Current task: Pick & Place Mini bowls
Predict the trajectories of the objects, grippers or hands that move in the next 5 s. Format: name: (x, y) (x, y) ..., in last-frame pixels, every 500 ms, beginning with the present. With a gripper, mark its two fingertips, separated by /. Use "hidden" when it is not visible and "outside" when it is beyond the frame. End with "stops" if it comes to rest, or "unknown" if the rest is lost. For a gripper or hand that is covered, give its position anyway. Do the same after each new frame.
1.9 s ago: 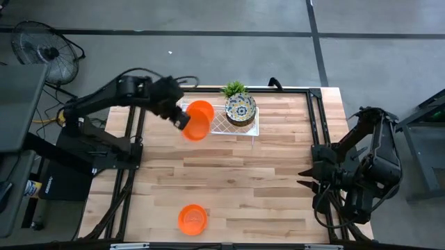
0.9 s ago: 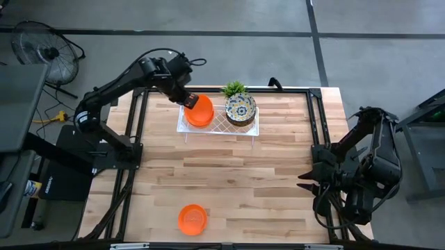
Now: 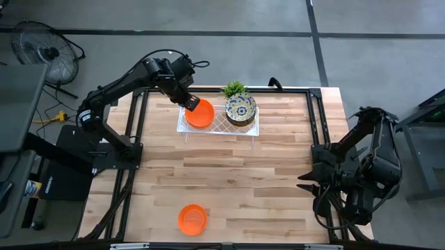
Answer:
robot's left gripper: (188, 104)/(189, 105) (187, 95)/(190, 98) (185, 100)/(188, 105) (192, 138)/(194, 144) (185, 187)/(188, 192) (184, 209)/(187, 214) (186, 206)/(188, 211) (191, 200)/(193, 205) (191, 197)/(190, 203) (192, 198)/(191, 203) (193, 201)/(192, 206)
robot's right gripper: (297, 183)/(298, 177) (298, 185)/(299, 179) (299, 177)/(300, 172) (298, 165)/(298, 160) (297, 161)/(297, 157) (299, 152)/(299, 148) (300, 152)/(299, 148) (300, 153)/(299, 150) (300, 154)/(300, 151) (300, 155)/(300, 151) (302, 162)/(301, 158)

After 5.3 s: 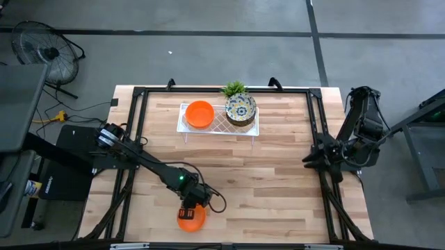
orange mini bowl: (191, 217) (191, 217) (194, 217) (202, 218) (210, 215) (211, 189) (211, 158) (210, 123) (208, 103) (204, 105) (201, 107)
robot's left gripper: (193, 200)/(193, 205) (193, 201)/(192, 205) (193, 202)/(193, 202) (199, 205)/(199, 205) (204, 202)/(204, 202) (204, 189)/(204, 189) (201, 146)/(201, 146) (202, 102)/(202, 102) (197, 94)/(197, 94) (192, 96)/(192, 96) (191, 97)/(191, 97)

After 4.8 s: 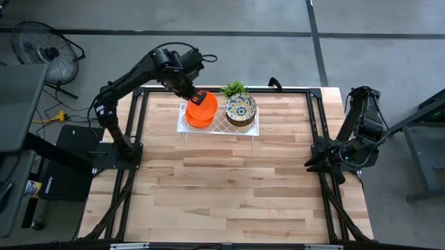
orange mini bowl: (202, 106) (199, 110) (196, 114) (192, 116) (195, 111) (198, 112) stops
robot's left gripper: (191, 98)/(191, 98) (191, 98)/(191, 98) (184, 100)/(184, 100) (178, 113)/(178, 113) (182, 105)/(182, 105) (186, 106)/(186, 106) (187, 107)/(188, 108) (188, 94)/(193, 98) (180, 102)/(183, 108) (176, 123)/(178, 128) (175, 131)/(176, 136)
robot's right gripper: (306, 170)/(304, 166) (306, 170)/(305, 166) (306, 170)/(305, 166) (305, 169)/(304, 165) (304, 167)/(303, 163) (304, 167)/(303, 163) (305, 168)/(304, 164) (304, 166)/(303, 161) (306, 149)/(305, 146) (310, 126)/(309, 123) (295, 143)/(295, 141)

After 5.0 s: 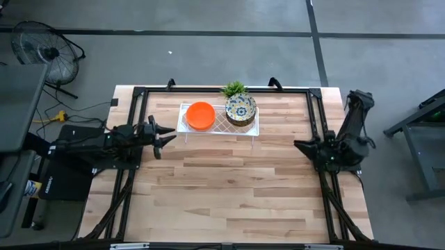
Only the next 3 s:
robot's right gripper: (295, 143)/(295, 141) (293, 142)/(291, 138) (285, 147)/(283, 143) (282, 140)/(282, 136) stops

